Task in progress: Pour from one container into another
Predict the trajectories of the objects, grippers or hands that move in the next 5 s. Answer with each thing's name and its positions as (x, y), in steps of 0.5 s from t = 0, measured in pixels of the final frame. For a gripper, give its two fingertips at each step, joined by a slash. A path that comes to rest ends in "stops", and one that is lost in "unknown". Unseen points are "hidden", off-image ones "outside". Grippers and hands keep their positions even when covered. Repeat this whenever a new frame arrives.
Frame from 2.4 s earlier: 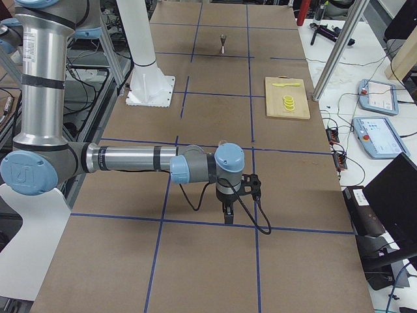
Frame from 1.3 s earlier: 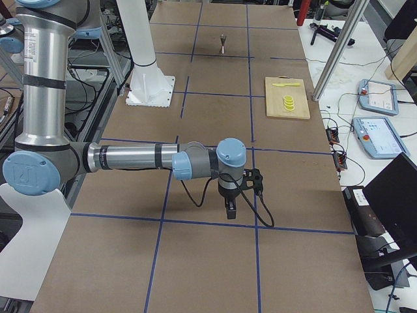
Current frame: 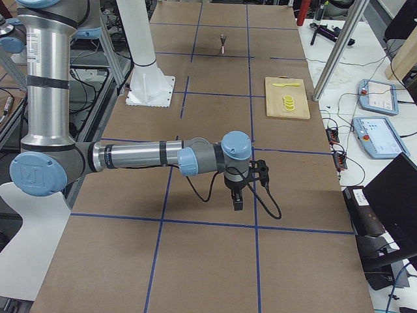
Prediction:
robot's left gripper: outside/(233, 1) outside outside outside/(239, 1) (237, 10)/(231, 14) (228, 14)/(221, 17) (227, 21)/(222, 24) (227, 21)/(223, 26) (226, 22)/(223, 27) (223, 28)/(220, 33) (222, 34)/(218, 39)
robot's right gripper: (233, 186)/(237, 207) (238, 176)/(242, 197) (240, 171)/(244, 192) (239, 172)/(244, 192) (238, 171)/(243, 193) (236, 170)/(240, 191) stops

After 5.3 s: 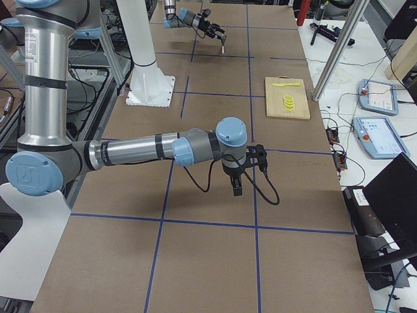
robot's left gripper: (222, 36)/(218, 41) (221, 38)/(218, 44) (221, 42)/(218, 47) (221, 43)/(217, 49) (220, 45)/(216, 51) (221, 45)/(217, 51) (223, 44)/(219, 49) (224, 45)/(221, 49) stops

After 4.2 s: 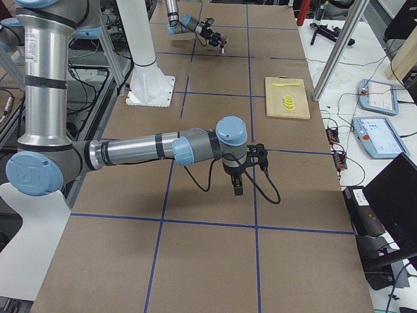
steel jigger: (223, 44) (223, 44) (223, 43) (223, 42) (222, 41) (224, 41) (230, 49) (235, 57) (236, 62) (237, 68) (237, 72)
robot's left gripper: (223, 46)/(221, 50) (223, 46)/(221, 50) (222, 48)/(221, 49) (221, 47)/(219, 48) (220, 45)/(219, 47) (223, 45)/(221, 46) (231, 54)/(228, 55) (235, 65)/(232, 66) (237, 75)/(234, 76) (238, 78)/(235, 79) (237, 79)/(234, 80)
robot's right gripper: (234, 170)/(238, 192) (234, 171)/(238, 192) (234, 170)/(238, 192) (234, 170)/(238, 192) (235, 171)/(238, 193) (235, 173)/(238, 194) (233, 175)/(236, 197) (232, 176)/(234, 198) (233, 175)/(235, 197) (236, 167)/(237, 189) (233, 141)/(232, 160)

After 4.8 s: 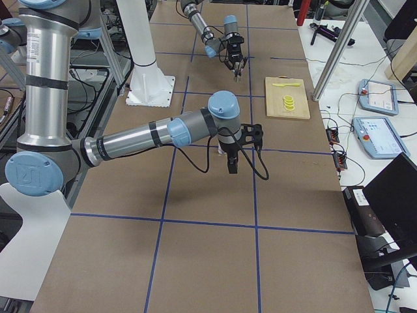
robot's right gripper: (235, 152)/(235, 172) (232, 134)/(230, 152) (227, 123)/(225, 140) (225, 120)/(222, 134) (227, 121)/(223, 135) (226, 126)/(223, 140) (226, 131)/(222, 145) (225, 135)/(221, 148) (224, 137)/(220, 150) (224, 140)/(221, 152) (224, 143)/(221, 155)

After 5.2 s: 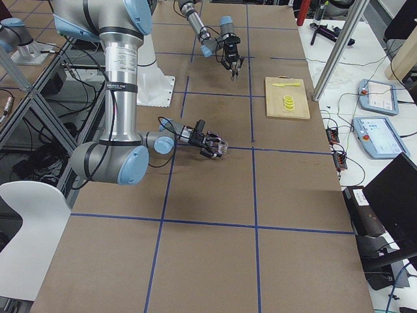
small clear glass cup: (223, 147) (223, 148) (223, 147) (224, 141) (224, 134) (229, 113) (233, 91) (237, 81) (241, 73) (241, 71) (240, 68)
robot's right gripper: (224, 144)/(221, 156) (225, 146)/(223, 155) (225, 147)/(224, 154) (226, 146)/(224, 153) (227, 132)/(226, 138) (230, 115)/(230, 120) (234, 90)/(235, 95) (240, 76)/(242, 79) (242, 72)/(244, 74) (242, 71)/(244, 71) (240, 70)/(243, 69)

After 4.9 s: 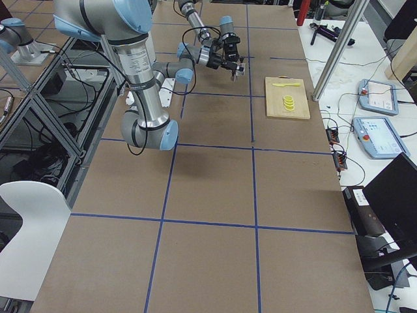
small clear glass cup: (240, 69) (239, 64) (239, 63) stops
robot's right gripper: (241, 70)/(243, 70) (240, 66)/(242, 65) (239, 66)/(242, 64) (238, 65)/(241, 63) (238, 64)/(240, 61) (238, 65)/(240, 62) (238, 66)/(240, 62) (238, 66)/(240, 62) (238, 65)/(241, 60) stops

